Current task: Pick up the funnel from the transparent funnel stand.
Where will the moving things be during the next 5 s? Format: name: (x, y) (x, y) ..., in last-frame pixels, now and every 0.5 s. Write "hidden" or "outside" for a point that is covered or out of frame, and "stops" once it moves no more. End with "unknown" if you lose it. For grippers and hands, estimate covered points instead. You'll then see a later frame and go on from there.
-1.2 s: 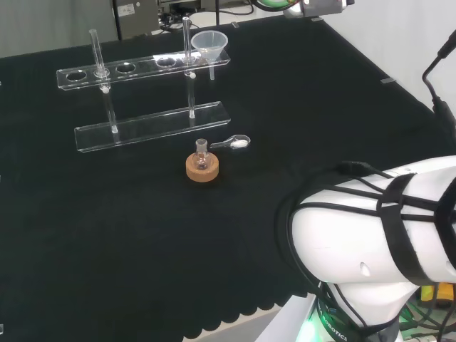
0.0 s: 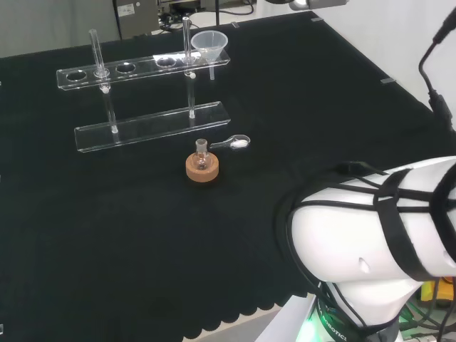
robot's hand: outside outside outside outside outside (226, 4) (212, 24) (209, 34) (208, 37) (207, 39) (208, 41)

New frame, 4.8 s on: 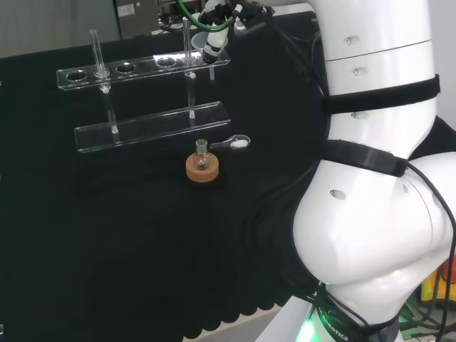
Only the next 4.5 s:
translucent plastic funnel: (210, 47) (210, 47) (210, 48) (210, 48) (210, 48) (211, 49) (211, 40) (212, 27) (217, 17) (222, 14)
robot's hand: (207, 41) (208, 42) (213, 47) (212, 48) (214, 46) (215, 46) (211, 38) (212, 26) (216, 12) (221, 8)

